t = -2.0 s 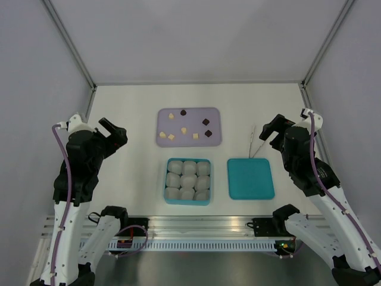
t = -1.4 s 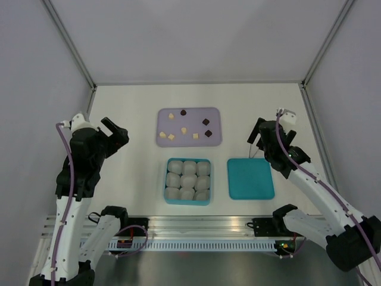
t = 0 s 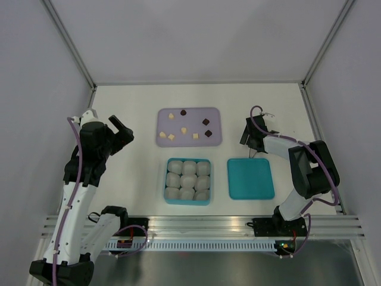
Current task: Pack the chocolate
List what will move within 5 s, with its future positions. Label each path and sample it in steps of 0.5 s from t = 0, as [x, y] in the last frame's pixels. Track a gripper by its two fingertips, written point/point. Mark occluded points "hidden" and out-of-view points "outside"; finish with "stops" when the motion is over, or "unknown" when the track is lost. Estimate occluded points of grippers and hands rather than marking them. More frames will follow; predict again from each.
metal tongs: [255, 141] [255, 141] [255, 142] [255, 142] [253, 136] [252, 138] [238, 144] [222, 142] [215, 139] stops
robot's right gripper: [247, 142]/[262, 148] [249, 143]/[262, 148] [252, 144]/[260, 147] [255, 139]/[263, 141] [250, 134]/[258, 136] [248, 138]/[258, 140] [234, 147]/[241, 146] [216, 146]/[222, 145] [215, 143]/[222, 140] stops

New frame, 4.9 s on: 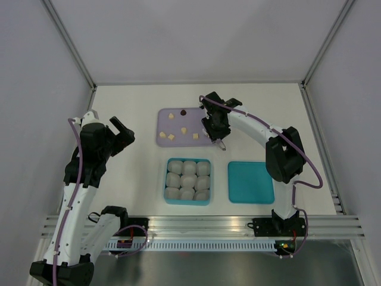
metal tongs: [214, 138] [210, 136] [203, 141] [202, 141] [202, 141] [202, 137] [208, 143] [207, 168] [199, 178] [194, 178] [192, 177]
square white chocolate: [195, 136] [195, 136] [195, 136] [195, 136] [195, 136] [195, 132] [200, 140] [198, 162] hidden hidden hidden
robot's left gripper: [114, 144]/[132, 132] [115, 144]/[132, 132] [115, 144]/[133, 132] [115, 144]/[133, 132] [115, 144]/[133, 132] [116, 144]/[134, 132] [118, 144]/[135, 132] [122, 147]/[139, 135] [125, 148]/[141, 136] [128, 150]/[145, 138] [129, 150]/[146, 139]
robot's right gripper: [213, 142]/[220, 139] [208, 141]/[215, 138] [202, 146]/[208, 143] [201, 146]/[207, 143] [201, 145]/[207, 143] [202, 141]/[207, 139] [207, 146]/[211, 143] [206, 170]/[211, 167] [200, 177]/[206, 176] [198, 178]/[204, 177] [199, 180]/[205, 179]

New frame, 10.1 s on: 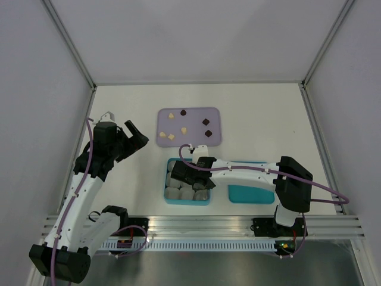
metal tongs: [192, 177] [193, 176] [197, 171] [191, 143] [189, 134] [189, 136] [189, 136] [190, 136] [191, 133] [188, 149] [192, 174]
rounded white chocolate: [184, 130] [184, 130] [184, 130] hidden hidden hidden hidden hidden [185, 129] [180, 143] [185, 167]
robot's left gripper: [130, 150]/[147, 139] [130, 150]/[147, 139] [130, 150]/[147, 139] [130, 150]/[147, 139] [133, 151]/[150, 140] [134, 151]/[151, 140] [134, 151]/[151, 140] [134, 151]/[151, 140] [134, 151]/[151, 140] [135, 151]/[152, 140] [138, 151]/[154, 141]
robot's right gripper: [200, 183]/[208, 182] [200, 182]/[207, 181] [193, 172]/[201, 170] [188, 146]/[194, 144] [187, 138]/[193, 136] [188, 141]/[195, 139] [188, 141]/[194, 139] [189, 141]/[194, 139] [190, 137]/[195, 135] [188, 153]/[193, 151] [192, 177]/[198, 174]

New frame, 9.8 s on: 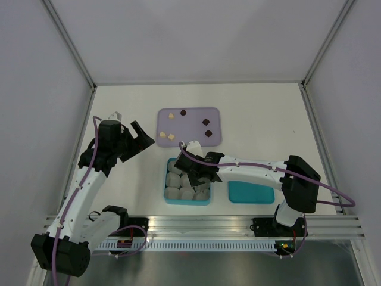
metal tongs: [192, 176] [192, 176] [192, 175] [191, 173] [182, 156] [177, 136] [177, 139] stops
robot's right gripper: [194, 180]/[200, 178] [194, 180]/[200, 178] [193, 180]/[201, 178] [193, 178]/[200, 176] [182, 160]/[190, 156] [176, 140]/[181, 136] [179, 145]/[184, 140] stops

